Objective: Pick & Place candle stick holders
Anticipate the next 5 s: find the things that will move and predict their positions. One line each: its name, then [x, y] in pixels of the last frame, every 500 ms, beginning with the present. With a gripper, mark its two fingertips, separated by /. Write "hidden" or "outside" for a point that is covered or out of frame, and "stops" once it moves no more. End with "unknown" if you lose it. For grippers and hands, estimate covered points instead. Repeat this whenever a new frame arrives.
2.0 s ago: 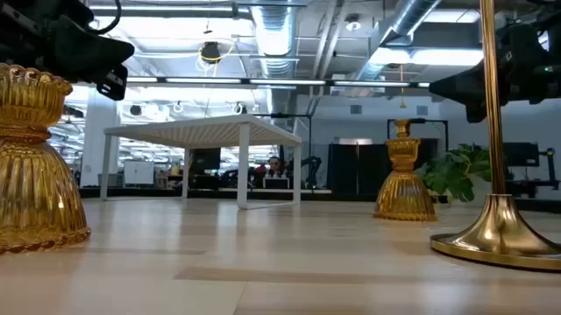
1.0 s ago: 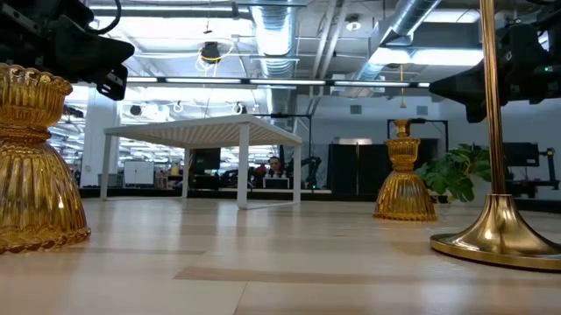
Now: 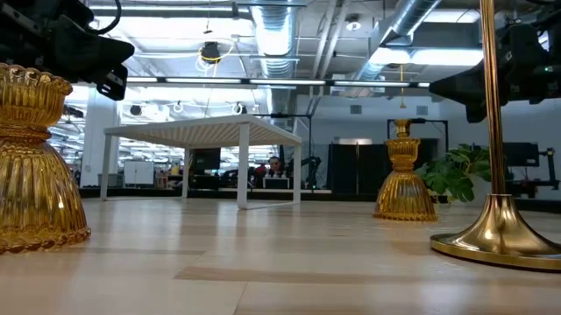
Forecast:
tall brass candlestick holder: [494, 135] [494, 135] [494, 135] [494, 135] [494, 135] [494, 135] [494, 135] [494, 135] [493, 134] [491, 132] [435, 92]
robot's left gripper: [131, 48]/[130, 48] [133, 44]/[133, 43] [134, 28]/[133, 26] [146, 2]/[145, 1] outside outside outside stops
robot's right gripper: [429, 89]/[429, 89] [429, 89]/[429, 89] [430, 78]/[430, 78] [445, 13]/[443, 17] outside outside/[532, 30] outside/[492, 84] outside/[441, 65] [525, 17]/[435, 71] [483, 60]/[462, 71] [440, 28]/[436, 31]

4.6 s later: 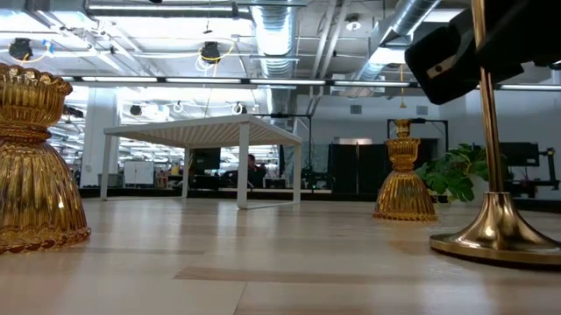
tall brass candlestick holder: [491, 131] [421, 82] [352, 32] [298, 25] [254, 46] [227, 63] [226, 75] stops
robot's left gripper: outside outside outside outside outside outside outside outside [201, 9]/outside [204, 71]/[213, 65] [221, 82]/[226, 76]
robot's right gripper: [475, 64]/[461, 71] [434, 12]/[432, 14] outside outside [237, 33]/[237, 33] [220, 74]/[221, 75] [222, 90]/[223, 90] [221, 88]/[226, 92] [270, 43]/[274, 51] outside outside

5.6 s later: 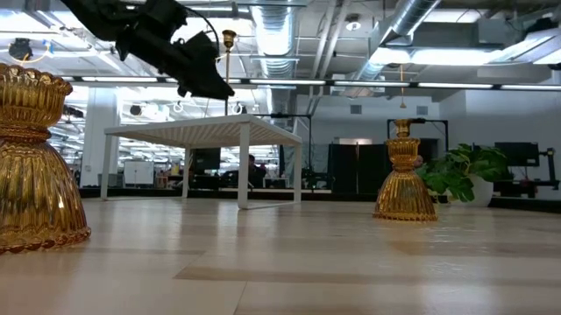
tall brass candlestick holder: [227, 76] [227, 76] [227, 76] [227, 75] [226, 72] [214, 76] [199, 82] stops
robot's left gripper: [228, 94]/[233, 91] [213, 84]/[217, 81] [223, 97]/[229, 93] [229, 89]/[233, 85] [231, 85]/[231, 84] [199, 76]/[199, 76] [201, 90]/[201, 90] [199, 90]/[200, 90] [198, 91]/[201, 91] [188, 84]/[197, 84] [176, 63]/[183, 56]

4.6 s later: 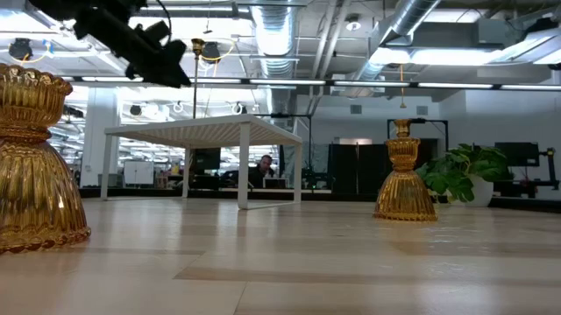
robot's left gripper: [181, 80]/[190, 79] [182, 61]/[186, 52] [158, 55]/[153, 36] [107, 52]/[106, 24] [46, 21]/outside [43, 32]/[65, 23] [65, 26]/[79, 17] outside outside outside outside

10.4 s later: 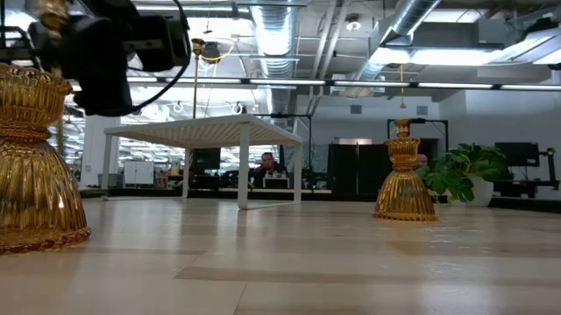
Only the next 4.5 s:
shorter brass candlestick holder: [59, 99] [103, 113] [131, 120] [142, 111] [138, 94] [172, 101] [174, 98] [167, 99] [170, 108] [171, 108]
robot's left gripper: [39, 55]/[50, 54] [90, 92]/[100, 91] [122, 92]/[132, 92] [132, 75]/[143, 74] [125, 46]/[137, 46] [159, 50]/[170, 50] [159, 44]/[170, 43] [161, 49]/[173, 48] [157, 49]/[187, 47] [157, 49]/[198, 45]

